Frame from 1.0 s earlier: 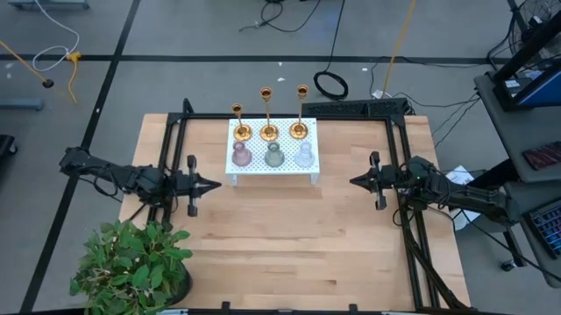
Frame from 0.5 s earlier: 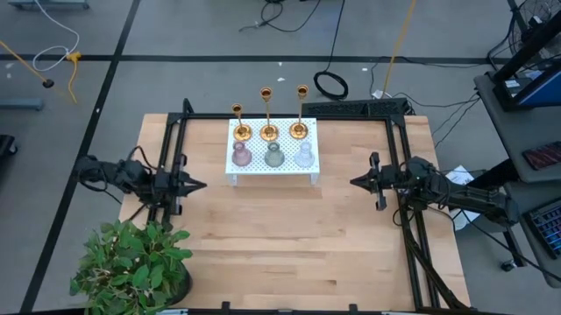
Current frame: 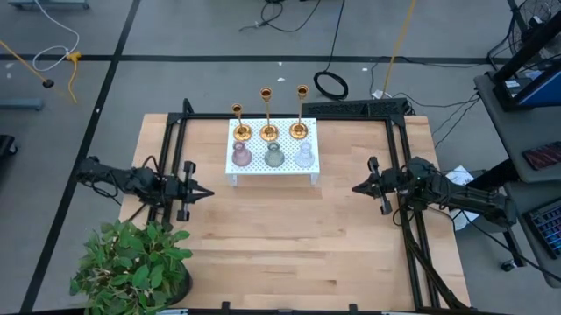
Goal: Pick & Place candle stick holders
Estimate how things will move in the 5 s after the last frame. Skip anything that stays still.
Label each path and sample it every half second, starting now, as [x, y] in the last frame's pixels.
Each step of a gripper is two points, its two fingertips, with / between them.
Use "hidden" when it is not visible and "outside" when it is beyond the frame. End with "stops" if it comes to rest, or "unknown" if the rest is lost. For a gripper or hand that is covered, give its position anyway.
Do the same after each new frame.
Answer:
robot's right gripper: [354, 189]/[354, 189] [352, 188]/[352, 188] [349, 174]/[349, 174] stops

